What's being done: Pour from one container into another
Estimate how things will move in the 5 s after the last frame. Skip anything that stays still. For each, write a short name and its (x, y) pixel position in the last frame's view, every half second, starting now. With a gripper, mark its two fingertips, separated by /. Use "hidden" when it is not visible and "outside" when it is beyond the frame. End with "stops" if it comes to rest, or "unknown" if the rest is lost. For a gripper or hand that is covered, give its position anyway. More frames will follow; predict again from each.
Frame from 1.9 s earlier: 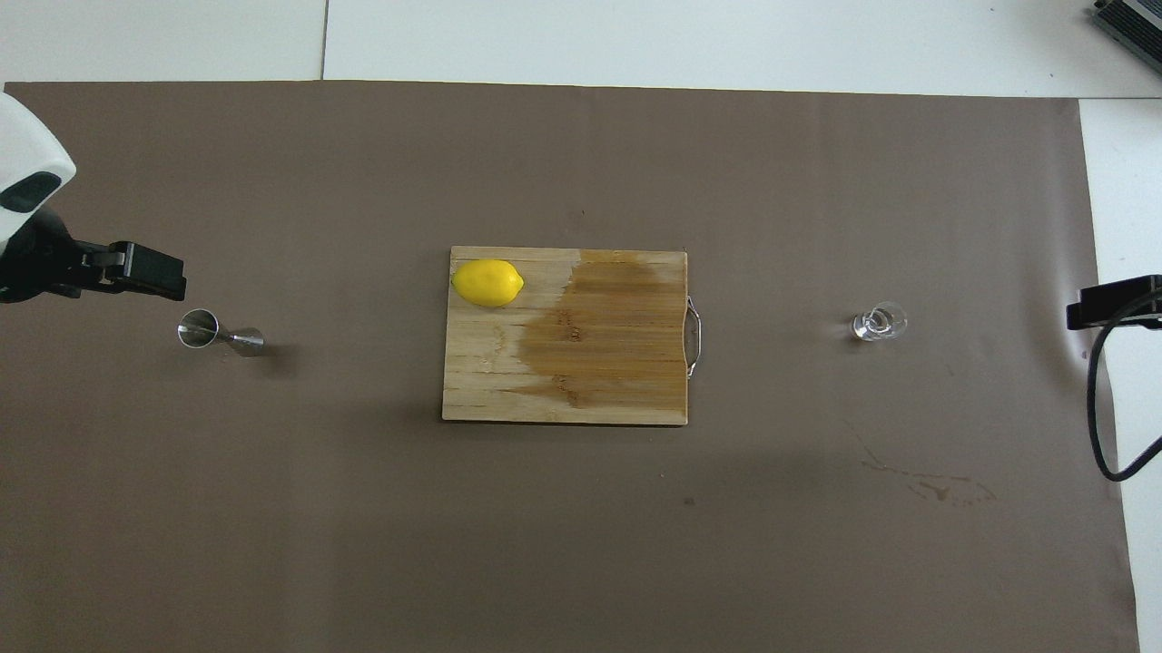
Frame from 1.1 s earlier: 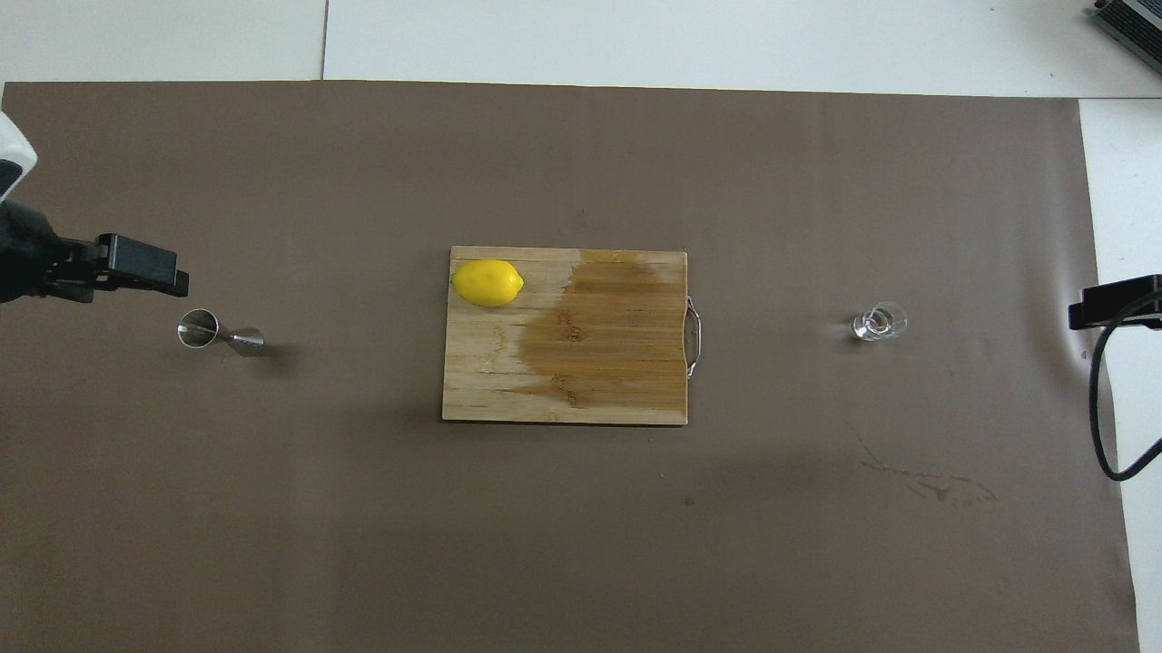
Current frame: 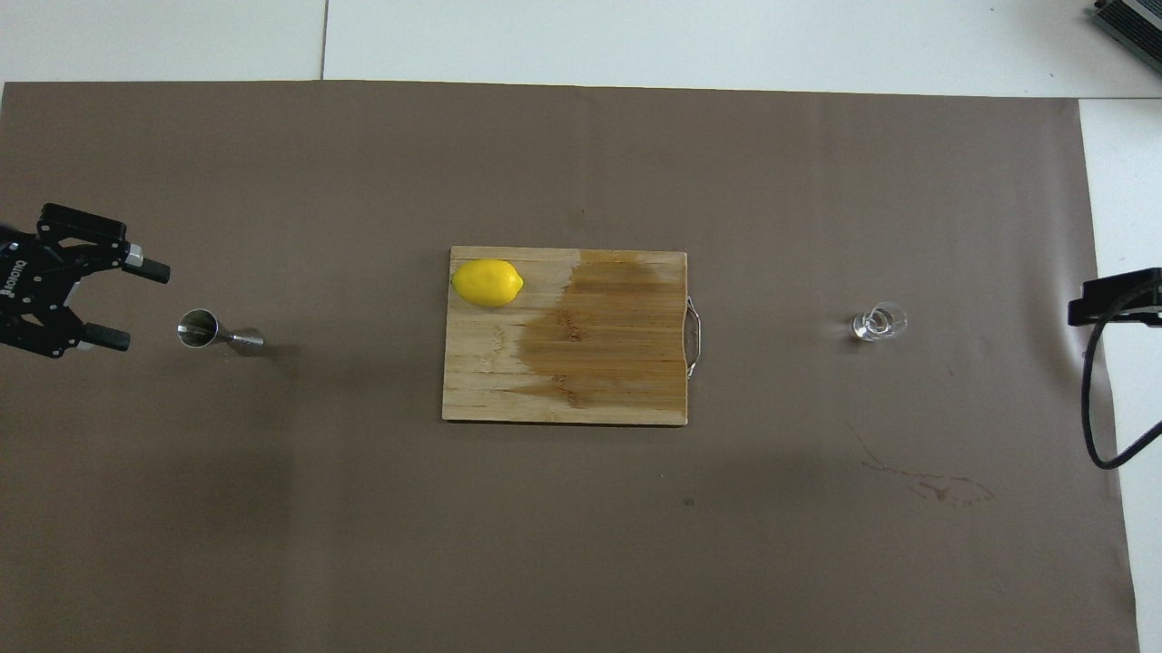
robot's left gripper: (164, 276)/(127, 338) (131, 291)/(112, 360) (108, 261)/(96, 345) (132, 253)/(115, 333) (149, 267)/(133, 341) (162, 275)/(149, 346) (180, 285)/(170, 355) (194, 299)/(184, 368) (203, 306)/(191, 374) (207, 309)/(197, 377) (209, 314)/(201, 383)

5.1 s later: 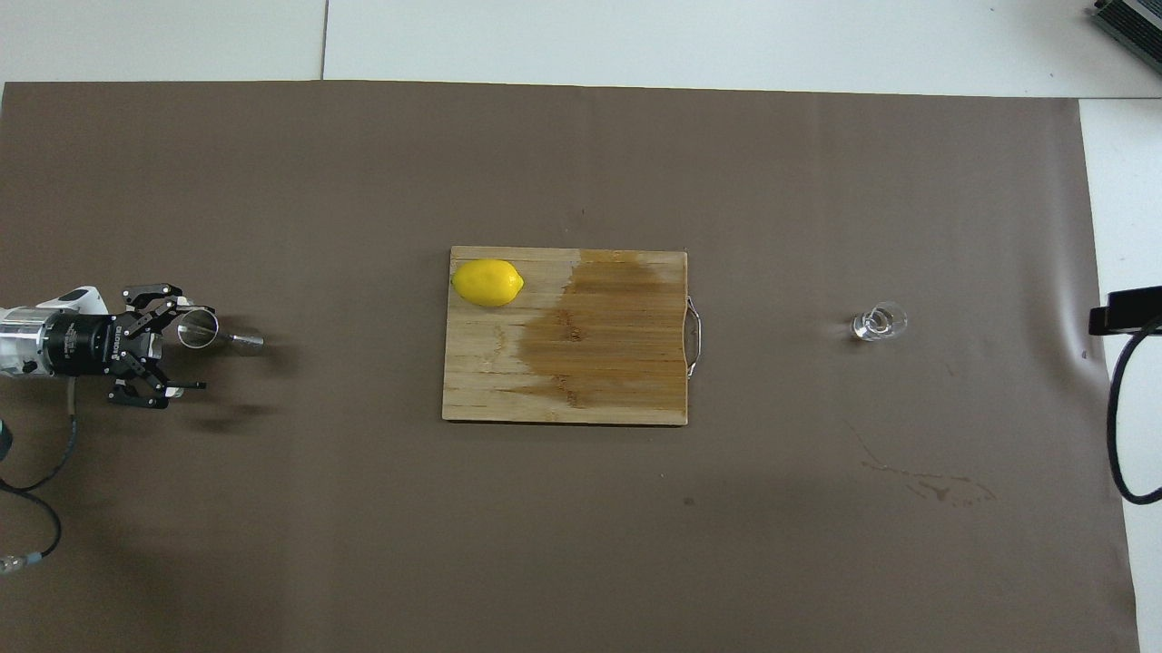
steel jigger: (218, 334) (218, 334) (218, 334) (218, 334) (218, 334) (218, 334) (218, 334) (218, 335) (221, 332) (257, 295) (336, 275)
robot's left gripper: (207, 312)/(199, 381) (208, 305)/(202, 374) (212, 304)/(207, 374) (214, 303)/(210, 372) (216, 303)/(211, 370) (220, 309)/(218, 360) (222, 312)/(220, 355) (224, 316)/(222, 351) (232, 307)/(229, 341) (269, 271)/(265, 309) (342, 252)/(339, 292)

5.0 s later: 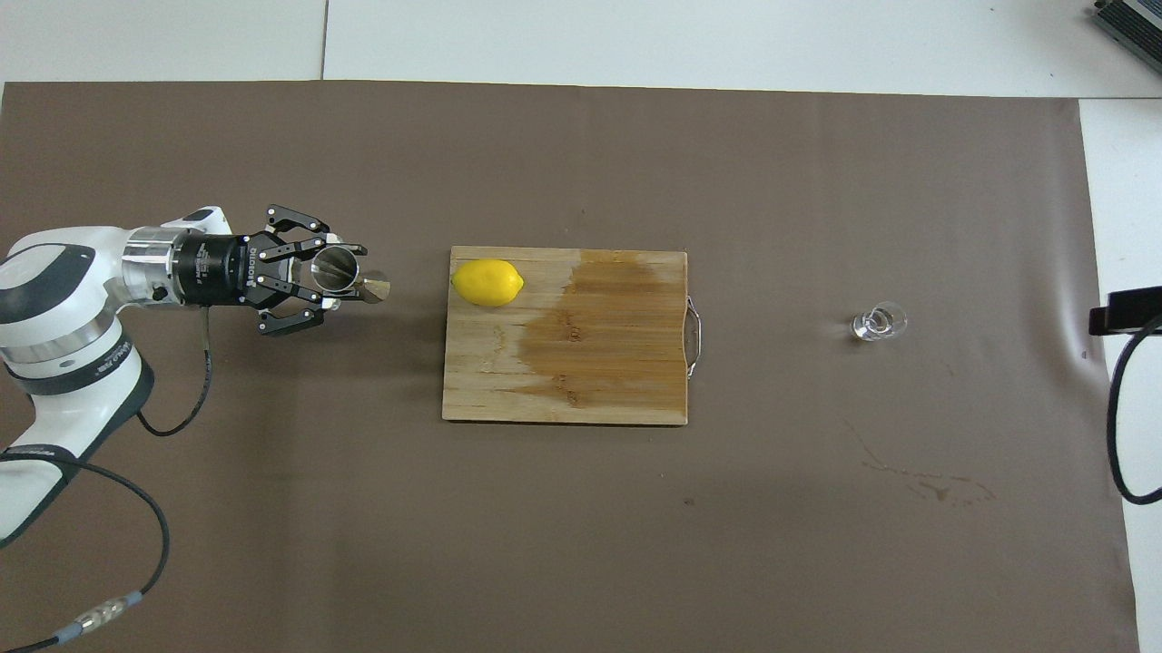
steel jigger: (345, 274) (433, 281) (532, 297) (558, 304) (574, 312) (574, 315) stops
robot's left gripper: (355, 252)/(353, 292) (495, 270)/(494, 310) (582, 284)/(584, 323) (588, 289)/(592, 325) (588, 293)/(592, 328) (587, 297)/(592, 331) (589, 301)/(593, 335) (588, 302)/(593, 336) (587, 302)/(592, 338) (575, 290)/(584, 357) (567, 283)/(577, 350)

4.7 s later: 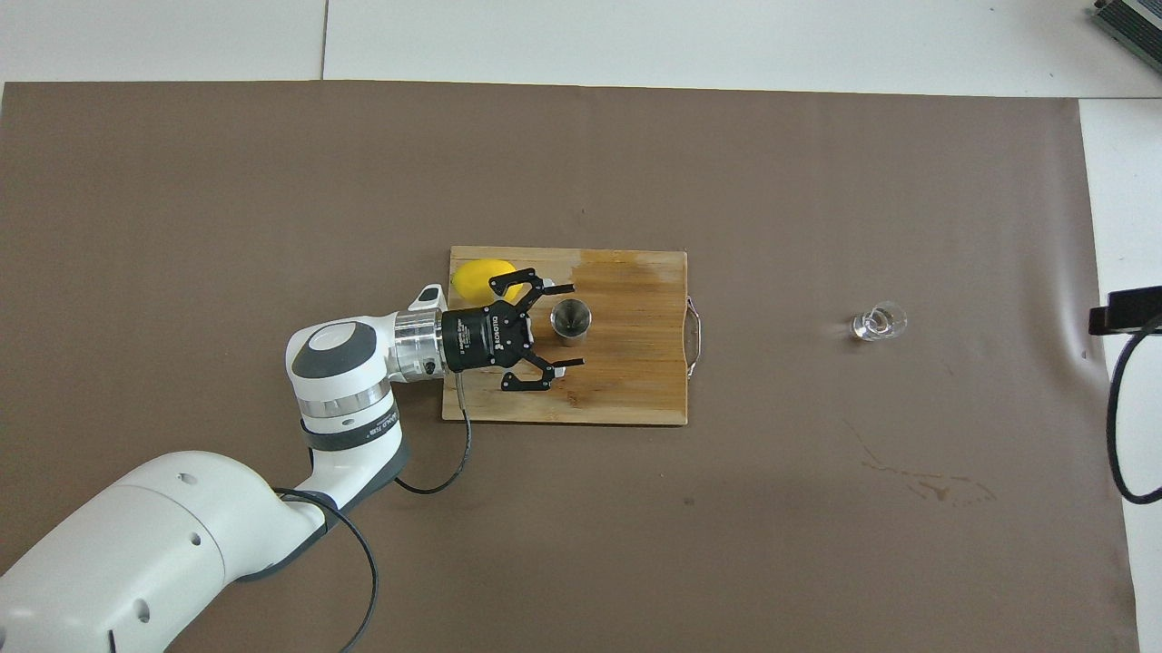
robot's left gripper: (573, 288)/(582, 356) (557, 279)/(567, 347) (514, 264)/(519, 333) (447, 252)/(438, 325) (371, 242)/(338, 306) (297, 263)/(238, 287) (252, 271)/(180, 272) (206, 259)/(121, 253) (181, 299)/(91, 290) (143, 322)/(55, 315) (121, 335)/(28, 325)
robot's right gripper: outside/(1100, 320) outside/(1100, 320) outside/(1100, 320) outside/(1105, 308) (1160, 286)/(1062, 274) (1086, 292)/(1023, 322) (1041, 306)/(1016, 365) (956, 309)/(947, 370) (919, 306)/(914, 364) (905, 289)/(900, 348) (899, 294)/(895, 353)

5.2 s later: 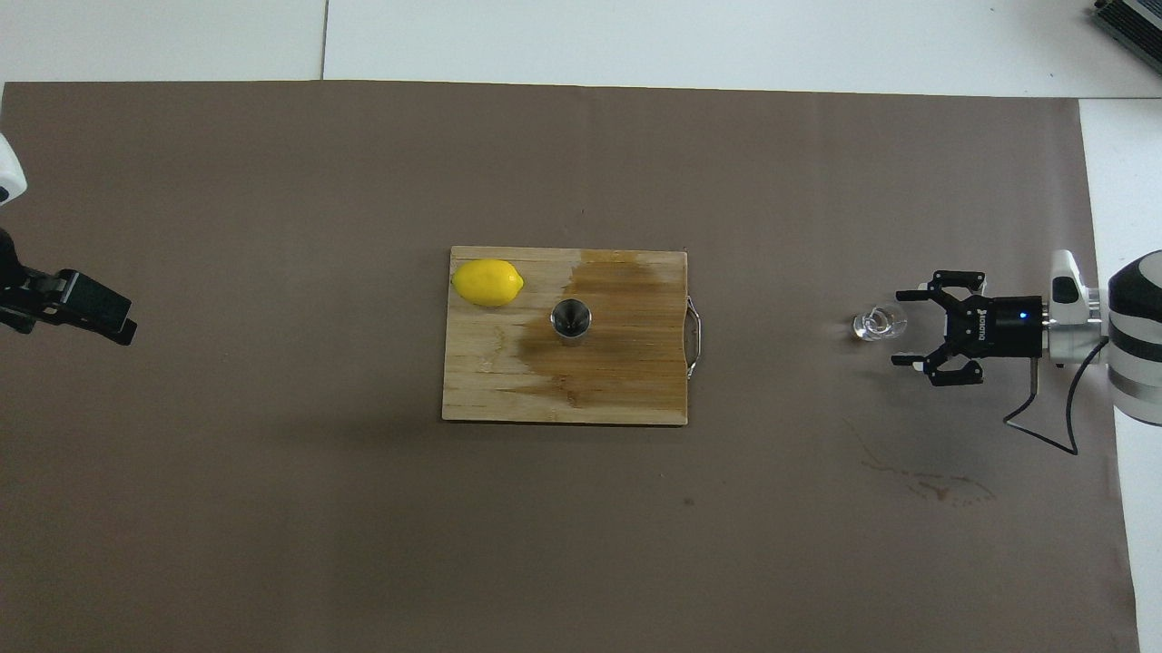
clear shot glass: (879, 323) (879, 323) (879, 323) (877, 330) (877, 330) (879, 325) (861, 305) (810, 287) (732, 279) (682, 281) (622, 293)
robot's left gripper: (122, 334)/(29, 324) (119, 322)/(24, 313) (118, 304)/(23, 295) (118, 306)/(23, 298) stops
robot's right gripper: (894, 297)/(891, 356) (882, 301)/(880, 360) (879, 306)/(877, 357) (873, 316)/(872, 346) (874, 315)/(872, 345) (875, 308)/(874, 338) (859, 287)/(859, 320) (805, 274)/(806, 310) (724, 266)/(722, 302) (670, 273)/(666, 309) (631, 285)/(625, 321)

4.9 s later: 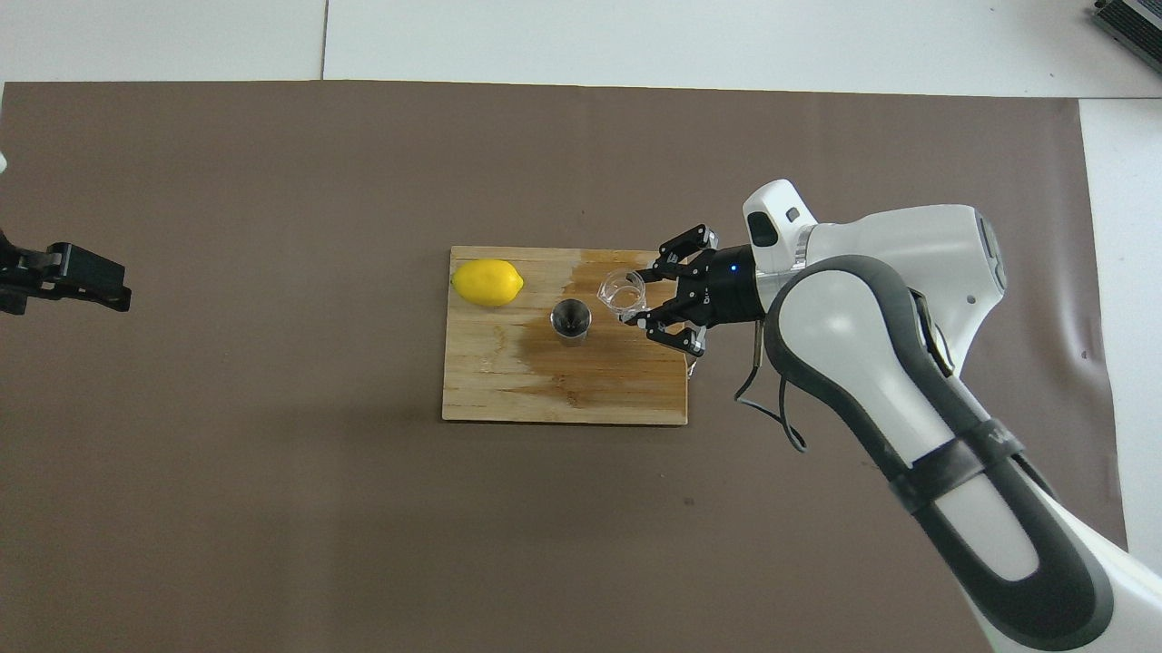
clear shot glass: (623, 292) (619, 299) (608, 299) (611, 294) (614, 295) (616, 298) (606, 300) (599, 304) (593, 306) (588, 305) (583, 304)
robot's right gripper: (630, 282)/(625, 318) (629, 289)/(622, 324) (624, 294)/(615, 329) (637, 288)/(625, 322) (631, 285)/(617, 320) (637, 287)/(623, 322) (624, 289)/(610, 323) (623, 293)/(610, 328) (617, 290)/(603, 324) stops

